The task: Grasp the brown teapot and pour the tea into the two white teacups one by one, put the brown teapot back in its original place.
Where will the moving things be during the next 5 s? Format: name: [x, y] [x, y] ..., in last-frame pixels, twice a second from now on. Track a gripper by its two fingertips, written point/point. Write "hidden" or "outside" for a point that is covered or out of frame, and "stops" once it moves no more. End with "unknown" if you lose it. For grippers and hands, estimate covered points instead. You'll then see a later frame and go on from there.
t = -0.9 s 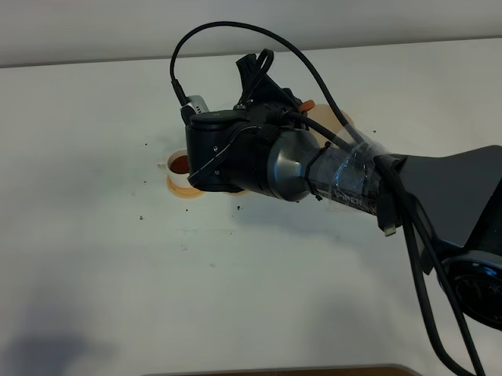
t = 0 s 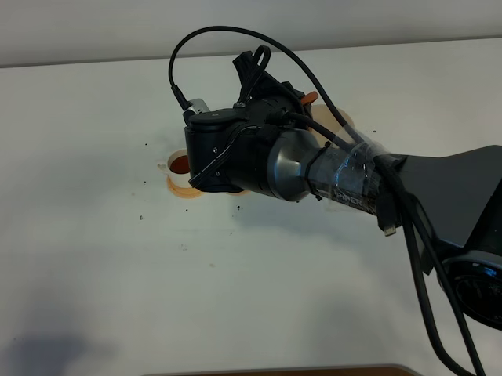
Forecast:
brown teapot: [275, 123] [274, 122] [272, 126] [269, 130] [241, 125] [230, 124] [251, 124] [276, 124] [296, 124] [307, 122] [318, 121]
black robot gripper: [300, 108]/[303, 100] [300, 106]/[302, 98] [299, 118]/[302, 110] [298, 130]/[301, 122] [270, 140]/[275, 133] [261, 143]/[267, 136] [282, 145]/[288, 139] [307, 148]/[313, 141] [325, 149]/[332, 143] [331, 149]/[338, 143] [337, 148]/[344, 143]

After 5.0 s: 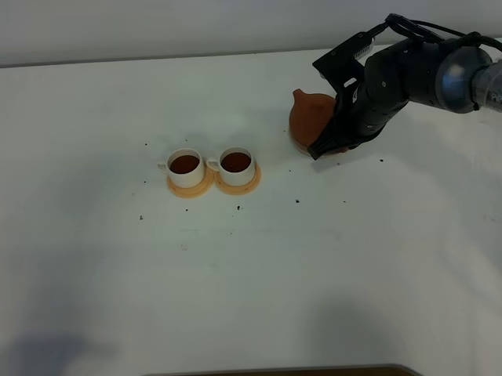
black robot gripper: [336, 148]/[344, 143] [341, 151]/[352, 145] [362, 162]/[380, 151] [423, 237]/[454, 223] [474, 309]/[500, 305] outside outside outside outside outside outside

